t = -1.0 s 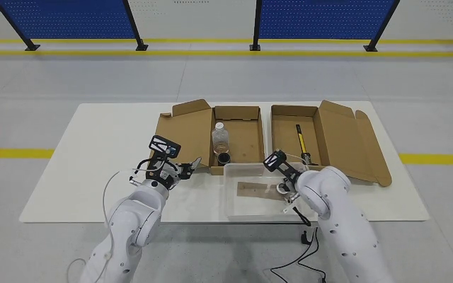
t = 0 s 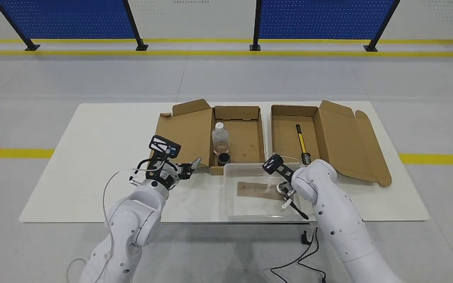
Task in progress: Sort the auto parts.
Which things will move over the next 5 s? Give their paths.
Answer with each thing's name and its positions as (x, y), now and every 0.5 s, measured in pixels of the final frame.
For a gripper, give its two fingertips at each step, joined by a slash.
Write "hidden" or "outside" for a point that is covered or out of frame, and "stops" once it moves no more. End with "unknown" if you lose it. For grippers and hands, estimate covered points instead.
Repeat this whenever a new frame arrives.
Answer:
white tape roll: (282, 188) (282, 191) (282, 192) (282, 192) (281, 192) (276, 191) (266, 182) (267, 165) (282, 153) (302, 143) (304, 142)
robot's right gripper: (284, 186)/(292, 179) (279, 194)/(286, 187) (281, 191)/(288, 184) (283, 191)/(289, 185) (283, 191)/(286, 188) (280, 187)/(281, 186) (265, 182)/(267, 181) (263, 166)/(264, 166) (279, 156)/(280, 156) (313, 136)/(315, 136) (309, 138)/(312, 138)

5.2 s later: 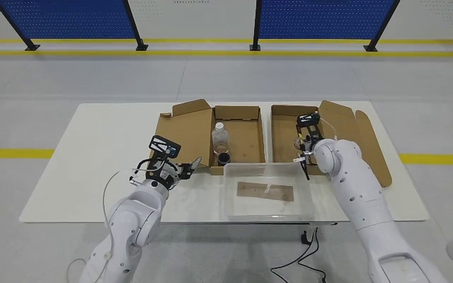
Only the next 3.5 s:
white tape roll: (299, 144) (296, 152) (293, 160) stops
robot's right gripper: (305, 141)/(307, 141) (298, 156)/(300, 156) (295, 158)/(300, 157) (289, 148)/(307, 145) (305, 120)/(335, 125) (333, 141)/(358, 150) stops

